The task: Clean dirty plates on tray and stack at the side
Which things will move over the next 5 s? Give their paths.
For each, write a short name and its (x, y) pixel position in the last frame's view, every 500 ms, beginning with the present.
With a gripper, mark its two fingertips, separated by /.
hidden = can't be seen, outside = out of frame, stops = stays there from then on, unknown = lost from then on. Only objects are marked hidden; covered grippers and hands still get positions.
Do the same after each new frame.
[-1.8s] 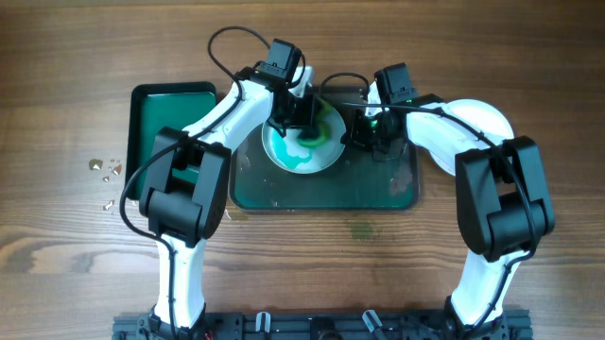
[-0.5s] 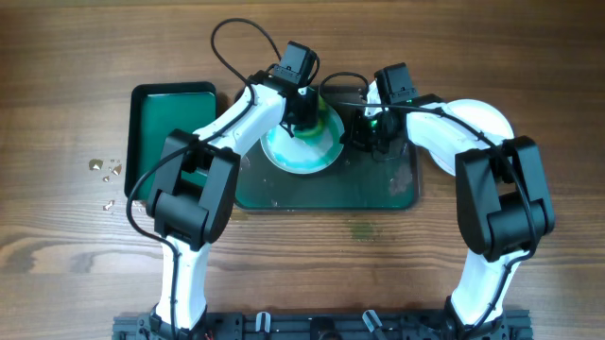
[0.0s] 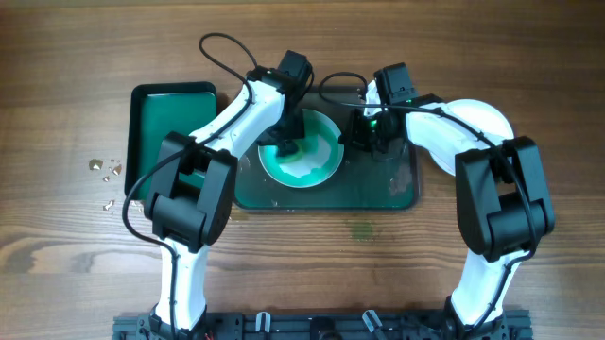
white plate: (301, 148) (303, 137) (302, 134) (304, 140) (355, 123) (374, 107) (380, 110) (349, 137) (324, 149) (325, 149) (350, 128)
green sponge: (288, 145) (329, 136) (276, 128) (255, 117) stops
robot's left gripper: (282, 142)/(282, 142) (331, 131)/(331, 131) (276, 117)/(276, 117) (254, 104)/(254, 104) stops
robot's right gripper: (341, 140)/(341, 140) (343, 140)/(343, 140) (343, 139)/(343, 139) (346, 141)/(346, 141) (398, 117)/(398, 117) (400, 104)/(400, 104) (391, 107)/(392, 107) (389, 119)/(389, 119) (362, 144)/(369, 145) (360, 149)/(360, 149) (406, 108)/(407, 108)

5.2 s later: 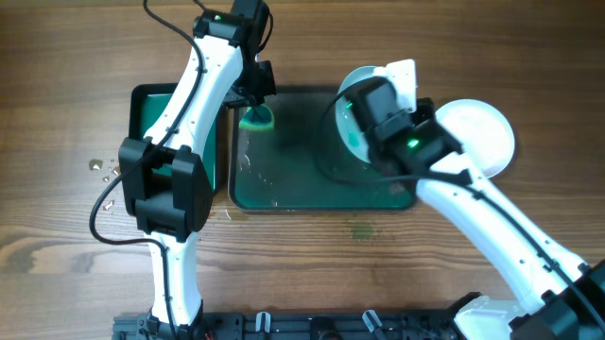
white plate: (366, 115) (358, 124) (350, 132) (443, 110) (471, 139) stops
green sponge: (256, 116) (256, 116) (256, 116) (256, 116) (256, 116) (222, 126) (187, 135) stops
robot's left gripper: (255, 103)/(255, 103) (255, 103)/(255, 103) (255, 103)/(255, 103) (255, 103)/(255, 103) (255, 103)/(255, 103) (223, 108)/(223, 108) (186, 130)/(186, 130) (165, 137)/(208, 132) (145, 99)/(198, 96) stops
robot's right gripper: (413, 106)/(414, 106) (422, 97)/(422, 97) (385, 115)/(385, 115) (485, 124)/(485, 124) (516, 156)/(521, 162) (453, 126)/(475, 139) (430, 127)/(455, 137) (430, 128)/(455, 137) (459, 95)/(495, 102) (477, 109)/(534, 120) (466, 105)/(522, 106)

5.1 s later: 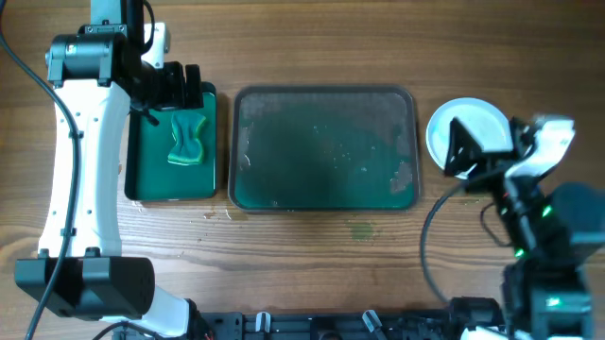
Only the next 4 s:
robot's left gripper: (146, 100)/(199, 96) (146, 100)/(199, 96) (146, 100)/(199, 96) (146, 101)/(199, 97) (137, 109)/(198, 112) (158, 166)/(212, 170) (160, 172)/(213, 176) (167, 179)/(217, 182) (167, 179)/(217, 182)
robot's right gripper: (454, 122)/(509, 120) (428, 170)/(474, 168) stops

